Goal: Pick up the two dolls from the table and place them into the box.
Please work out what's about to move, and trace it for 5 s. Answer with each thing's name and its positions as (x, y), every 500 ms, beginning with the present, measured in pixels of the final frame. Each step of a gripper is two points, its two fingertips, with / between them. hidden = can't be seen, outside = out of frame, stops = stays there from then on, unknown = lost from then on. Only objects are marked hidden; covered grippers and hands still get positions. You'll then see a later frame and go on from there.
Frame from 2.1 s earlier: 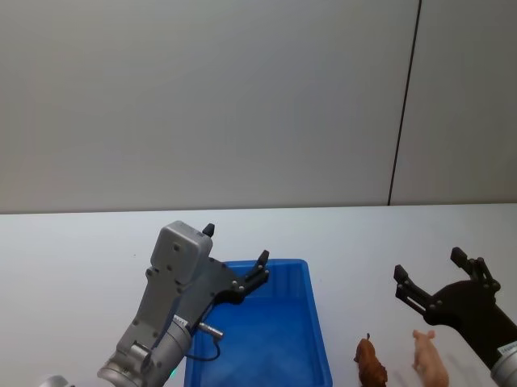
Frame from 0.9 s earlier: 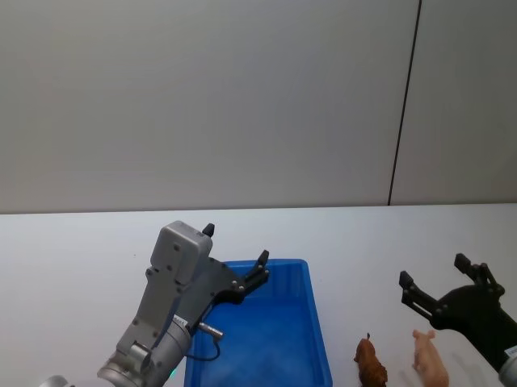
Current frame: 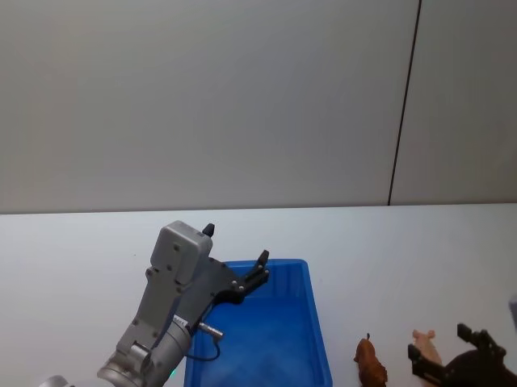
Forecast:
pink toy pig: (430, 360) (430, 360) (429, 355) (417, 324) (376, 276) (306, 291) (251, 325) (245, 328) (239, 331) stops
right gripper: (411, 346)/(460, 325) (410, 367)/(453, 351) (415, 368)/(444, 359) (408, 340)/(436, 333) (368, 293)/(397, 284) (315, 291)/(344, 277) (295, 304)/(325, 281) (317, 316)/(353, 290) (338, 328)/(382, 300) (350, 345)/(387, 321) (358, 363)/(387, 343)

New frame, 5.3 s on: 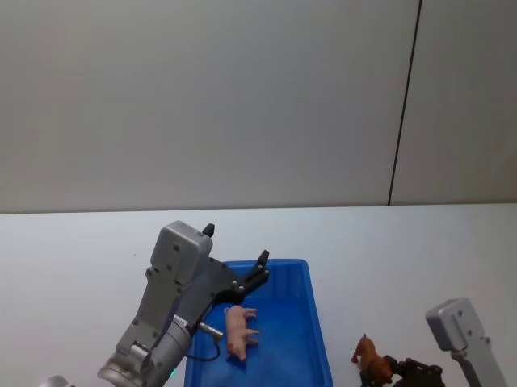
brown toy lion: (372, 361) (354, 352) (336, 342) (317, 333) (291, 354) (266, 374) stops
left gripper: (212, 225)/(267, 252) (212, 225)/(267, 252) (212, 225)/(267, 252) (212, 225)/(267, 252) (212, 225)/(267, 252) (211, 225)/(266, 252) (200, 230)/(255, 255) (152, 256)/(210, 271) (105, 304)/(165, 309) (92, 342)/(149, 348) (95, 360)/(145, 368)
right gripper: (364, 373)/(387, 357) (337, 353)/(365, 332) (311, 332)/(342, 307) (284, 312)/(320, 282) (315, 317)/(354, 287) (345, 322)/(388, 293) (369, 330)/(413, 302) (378, 332)/(422, 306) stops

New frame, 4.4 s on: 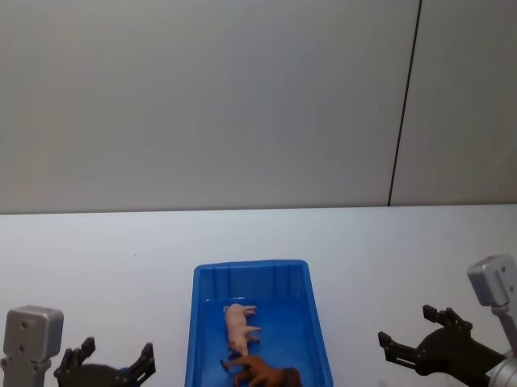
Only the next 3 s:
blue toy figure: (124, 381) (124, 381) (123, 380) (118, 373) (146, 340) (206, 321) (266, 343)
left gripper: (91, 339)/(149, 344) (94, 357)/(146, 364) (97, 370)/(142, 379) (101, 366)/(135, 374) (134, 334)/(162, 343) (190, 297)/(221, 313) (237, 286)/(279, 309)

